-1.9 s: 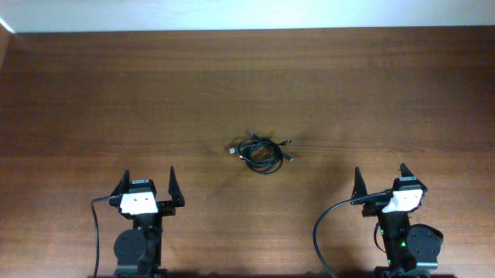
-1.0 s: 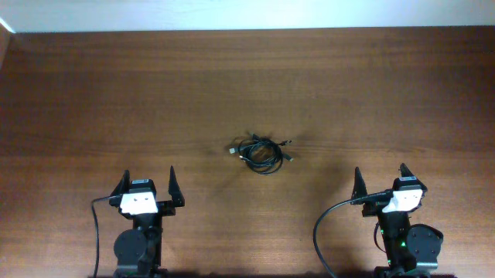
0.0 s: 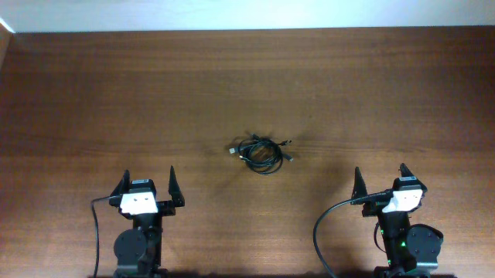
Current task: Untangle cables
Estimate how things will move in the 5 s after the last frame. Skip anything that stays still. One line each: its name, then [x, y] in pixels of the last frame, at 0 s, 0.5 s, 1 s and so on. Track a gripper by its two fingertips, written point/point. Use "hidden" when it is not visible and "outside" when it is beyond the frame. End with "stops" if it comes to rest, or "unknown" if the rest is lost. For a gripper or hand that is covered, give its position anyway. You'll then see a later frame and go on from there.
robot's left gripper: [128, 171]/[169, 167] [128, 171]/[169, 167] [143, 162]/[185, 167] [156, 144]/[199, 163] [193, 125]/[223, 132] [211, 148]/[244, 152] [193, 153]/[230, 151] [212, 127]/[247, 125] [239, 136]/[256, 137] [245, 142]/[255, 143] [248, 143]/[248, 143]

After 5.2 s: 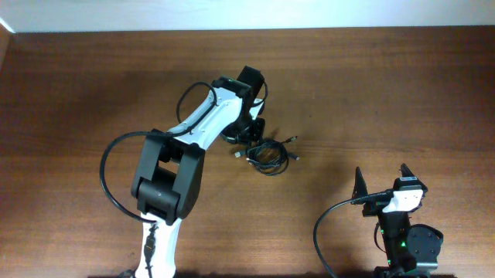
thin black cable: [268, 154] [271, 136] [279, 119] [279, 121] [269, 132] [293, 139] [313, 141] [318, 137] [322, 132] [323, 131] [308, 140]
black USB cable bundle: [268, 156] [271, 137] [281, 121] [280, 123] [270, 134] [294, 140] [313, 143] [318, 140] [322, 135] [323, 133] [311, 145]
robot's left gripper: [248, 143]/[248, 143] [256, 109]/[256, 109] [268, 111]/[268, 111] [263, 111]/[263, 111] [266, 115]/[266, 115] [297, 122]/[297, 122] [314, 126]/[314, 126] [310, 114]/[310, 114] [322, 109]/[322, 109] [322, 110]/[322, 110] [283, 114]/[283, 114]
robot's right gripper: [359, 168]/[400, 165] [359, 168]/[400, 165] [359, 168]/[400, 165] [359, 168]/[400, 165] [339, 174]/[375, 162] [335, 175]/[365, 161] [325, 159]/[344, 156] [329, 145]/[340, 156] [329, 149]/[335, 165] [330, 148]/[331, 150] [333, 158]/[333, 158]

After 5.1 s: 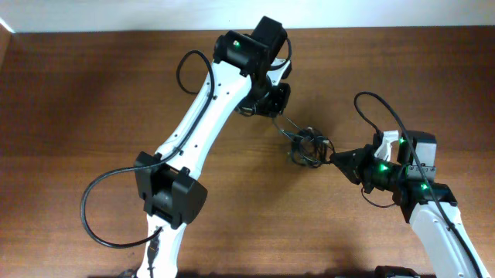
thin black cable: [305, 142] [306, 150] [319, 154] [314, 139] [317, 141] [319, 144] [317, 147] [315, 145] [307, 131] [300, 120] [304, 125]
black USB cable bundle: [309, 148] [310, 153] [318, 155] [313, 142] [315, 144] [317, 147] [316, 150] [314, 149] [307, 136] [298, 127] [300, 135]
robot's left gripper: [273, 113]/[273, 113] [250, 105]/[251, 105] [253, 112]/[270, 115] [292, 116]/[312, 118] [303, 120]/[321, 128] [315, 122]/[317, 123] [306, 118]/[319, 126] [301, 129]/[309, 134] [292, 121]/[292, 121] [289, 93]/[289, 93] [269, 87]/[269, 87]
robot's right gripper: [333, 157]/[333, 157] [331, 151]/[331, 151] [330, 144]/[331, 144] [326, 128]/[326, 128] [326, 128]/[326, 128] [325, 128]/[325, 128] [325, 129]/[325, 129] [325, 129]/[325, 129] [324, 141]/[324, 142] [332, 156]/[332, 156] [326, 133]/[330, 144]

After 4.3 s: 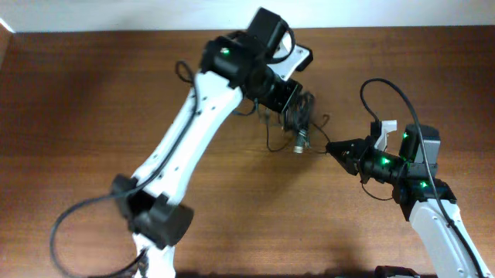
thin black cable: [299, 118] [302, 123] [306, 128] [309, 131] [310, 130] [305, 133] [294, 141] [286, 141] [300, 100] [346, 78] [279, 91]
black USB cable bundle: [298, 124] [300, 132] [301, 140] [303, 144] [304, 142] [303, 144] [299, 161] [295, 166] [277, 161] [278, 152] [278, 152]
robot's left gripper: [291, 100]/[291, 100] [265, 84]/[265, 84] [294, 106]/[294, 106] [305, 111]/[305, 111] [307, 110]/[307, 110] [303, 115]/[303, 115] [252, 97]/[252, 97] [253, 95]/[253, 95] [287, 77]/[287, 77] [323, 50]/[323, 50] [198, 40]/[198, 40]
robot's right gripper: [329, 147]/[329, 147] [331, 152]/[336, 162] [323, 130]/[326, 140] [324, 132]/[325, 140] [324, 136]/[324, 138] [327, 147]/[327, 148] [336, 155]/[336, 155] [336, 150]/[337, 152] [339, 148]/[343, 155] [328, 140]/[332, 150] [326, 140]/[332, 153]

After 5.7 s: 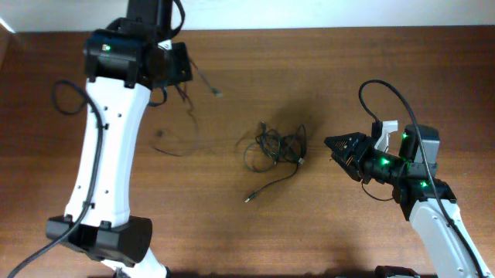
thin black cable: [186, 110] [192, 134] [178, 141] [178, 141] [178, 141] [178, 141] [180, 136] [185, 107] [189, 79] [189, 58] [181, 43]
robot's left gripper: [173, 71]/[173, 71] [141, 91]/[181, 84] [151, 106]/[190, 96] [163, 134]/[187, 119] [164, 149]/[184, 131] [165, 149]/[179, 136] [167, 151]/[177, 142] [165, 145]/[165, 145] [175, 81]/[175, 81] [164, 45]/[164, 45] outside

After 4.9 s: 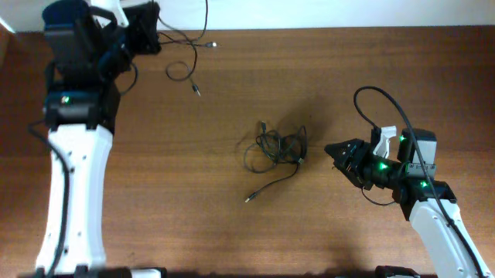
thin black cable: [186, 45] [159, 34] [145, 32] [135, 32] [101, 46] [85, 57] [82, 61] stops
robot's left gripper: [154, 7]/[154, 7] outside [53, 22]/[53, 22] outside [78, 26]/[79, 25] [25, 73]/[57, 59] [58, 65]/[90, 54] [76, 82]/[109, 74] [80, 88]/[113, 83] [88, 86]/[108, 83] [107, 81]/[114, 81]
robot's right gripper: [327, 148]/[334, 161] [327, 149]/[335, 162] [327, 150]/[334, 164] [327, 154]/[335, 168] [327, 159]/[336, 173] [327, 164]/[335, 179] [328, 165]/[338, 180] stops

